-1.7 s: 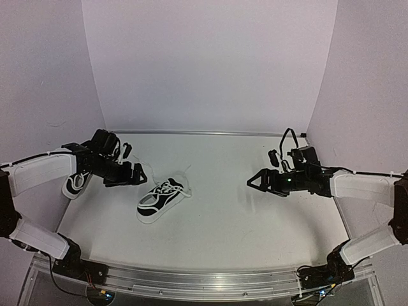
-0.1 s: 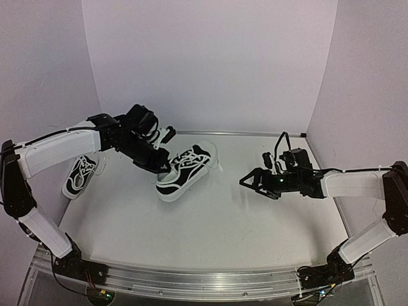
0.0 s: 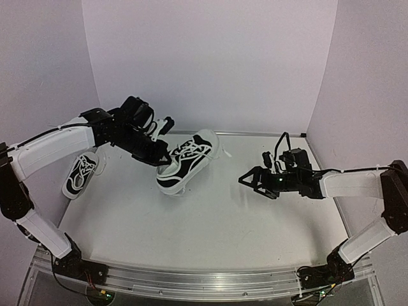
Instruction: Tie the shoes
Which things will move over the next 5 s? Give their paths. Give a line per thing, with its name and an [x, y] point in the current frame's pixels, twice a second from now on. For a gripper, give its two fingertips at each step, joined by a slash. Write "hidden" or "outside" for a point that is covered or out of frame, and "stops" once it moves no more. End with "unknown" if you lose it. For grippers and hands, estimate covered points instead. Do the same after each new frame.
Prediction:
black and white sneaker: [188, 162] [189, 161] [190, 161] [191, 160] [192, 161] [187, 162] [170, 159] [155, 155] [173, 171] [209, 214] [218, 219]
left gripper: [171, 163]/[168, 161] [171, 162]/[169, 161] [171, 162]/[170, 160] [171, 162]/[170, 160] [171, 163]/[170, 161] [168, 163]/[166, 161] [153, 161]/[151, 159] [140, 158]/[138, 157] [158, 175]/[156, 174] [197, 220]/[195, 218] [209, 220]/[205, 218]
right gripper: [238, 180]/[253, 185] [232, 177]/[242, 180] [225, 174]/[231, 174] [221, 169]/[225, 166] [224, 162]/[229, 159] [231, 159]/[235, 156] [244, 153]/[245, 151] [246, 151]/[247, 149] [251, 156]/[252, 153] [265, 165]/[266, 163] [262, 172]/[263, 170]

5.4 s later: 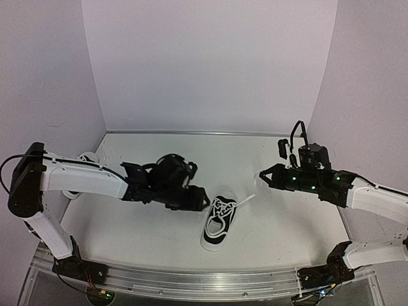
left gripper: [209, 204]/[201, 203] [176, 194]/[167, 192] [163, 200]/[153, 199] [168, 194]/[160, 195] [168, 192]/[165, 192] [168, 191]/[165, 192] [156, 176]/[154, 175] [152, 169]/[151, 167] [150, 172]/[149, 170] [153, 175]/[152, 174] [163, 185]/[163, 183]
right gripper: [259, 175]/[260, 173] [259, 186]/[260, 184] [256, 199]/[258, 197] [246, 205]/[247, 204] [231, 197]/[232, 196] [232, 191]/[233, 189] [242, 169]/[243, 167] [240, 153]/[241, 151] [199, 166]/[203, 164] [184, 186]/[193, 185] [208, 191]/[213, 191]

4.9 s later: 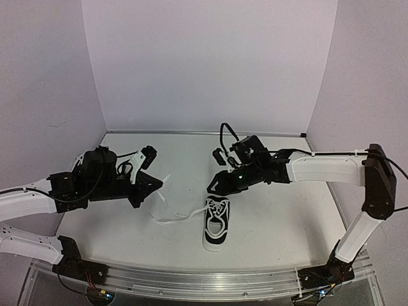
left gripper: [163, 184]/[162, 182] [169, 188]/[168, 186] [176, 191]/[174, 189] [194, 194]/[193, 192] [205, 204]/[204, 202] [209, 213]/[208, 212] [214, 216]/[213, 214] [216, 215]/[215, 214] [217, 214]/[215, 212] [217, 214]/[216, 212] [213, 212]/[211, 210]
right gripper: [207, 191]/[213, 190] [211, 195]/[215, 195] [214, 199]/[217, 199] [216, 201]/[218, 202] [216, 201]/[218, 202] [216, 201]/[218, 201] [217, 201]/[219, 201] [225, 204]/[231, 203] [228, 206]/[236, 206] [225, 207]/[230, 207] [224, 208]/[227, 206]

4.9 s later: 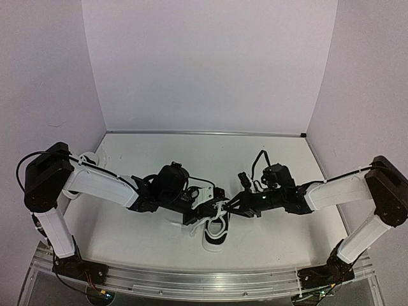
black and white sneaker: [217, 219] [217, 219] [217, 219] [217, 219] [217, 219] [215, 218] [208, 214] [200, 209] stops
left gripper: [217, 214]/[216, 212] [199, 207]/[196, 204] [181, 201]/[175, 196] [175, 219]/[171, 213] [177, 225]/[175, 221] [182, 213]/[180, 211] [182, 206]/[181, 204] [174, 196]/[173, 194] [157, 173]/[156, 171] [136, 169]/[136, 166] [125, 183]/[124, 181]
right gripper: [223, 208]/[226, 207] [228, 206]/[230, 204] [233, 204]/[234, 202] [239, 203]/[240, 201] [246, 216]/[248, 214] [238, 226]/[239, 224] [221, 226]/[222, 223] [224, 209]/[225, 206] [254, 191]/[255, 189] [281, 196]/[281, 194] [290, 210]/[291, 207]

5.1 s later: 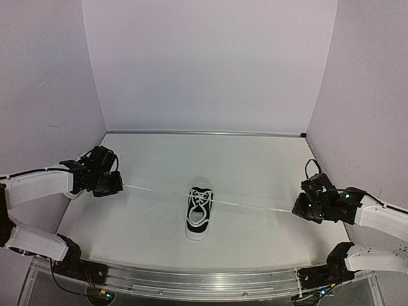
left gripper: [122, 188]/[122, 185] [120, 195]/[120, 193] [128, 200]/[127, 198] [133, 200]/[130, 198] [133, 185]/[124, 183] [143, 183]/[131, 181] [162, 195]/[150, 193] [174, 203]/[167, 196] [177, 206]/[173, 199] [178, 205]/[176, 201] [184, 200]/[183, 198]
right gripper: [292, 212]/[293, 210] [301, 212]/[302, 210] [291, 213]/[293, 211] [282, 210]/[285, 210] [277, 197]/[284, 202] [267, 193]/[278, 200] [255, 194]/[267, 199] [250, 191]/[264, 196] [249, 192]/[264, 196] [249, 193]/[264, 197] [248, 196]/[262, 199]

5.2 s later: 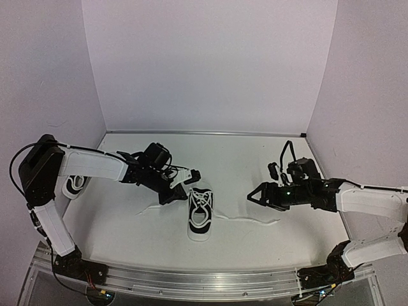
left gripper: [187, 198]/[186, 196] [188, 197]/[187, 195] [189, 195]/[188, 193] [190, 194]/[189, 192] [190, 194]/[189, 192] [190, 196]/[188, 194] [189, 202]/[185, 198] [193, 203]/[188, 199] [202, 200]/[198, 196] [207, 198]/[204, 195] [207, 196]/[206, 194]
right gripper: [247, 197]/[261, 200] [230, 192]/[243, 195] [212, 187]/[223, 190] [196, 186]/[207, 185] [189, 190]/[199, 183] [190, 191]/[196, 186] [194, 191]/[197, 189] [204, 190]/[205, 188] [207, 191]/[208, 189] stops

